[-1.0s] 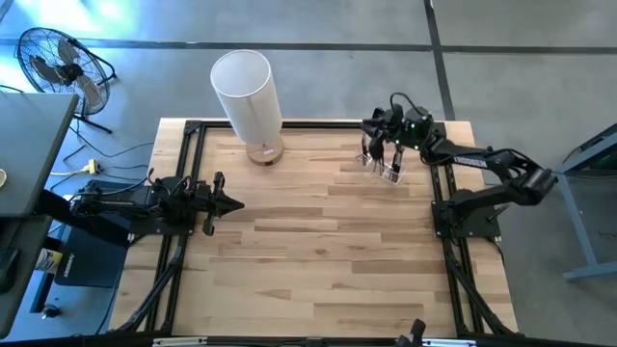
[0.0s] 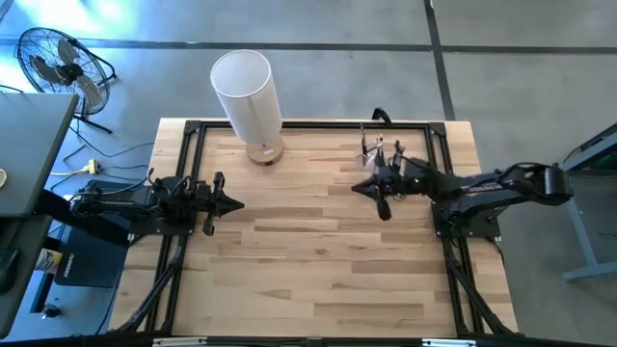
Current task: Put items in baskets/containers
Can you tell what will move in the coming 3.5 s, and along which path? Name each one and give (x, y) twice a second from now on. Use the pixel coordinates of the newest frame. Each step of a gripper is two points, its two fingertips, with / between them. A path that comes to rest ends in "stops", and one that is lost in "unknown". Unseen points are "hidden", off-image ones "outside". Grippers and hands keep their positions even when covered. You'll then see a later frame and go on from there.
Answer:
robot's right gripper: (350, 187)/(350, 187) (370, 206)/(370, 206) (381, 210)/(381, 210) (388, 214)/(388, 214) stops

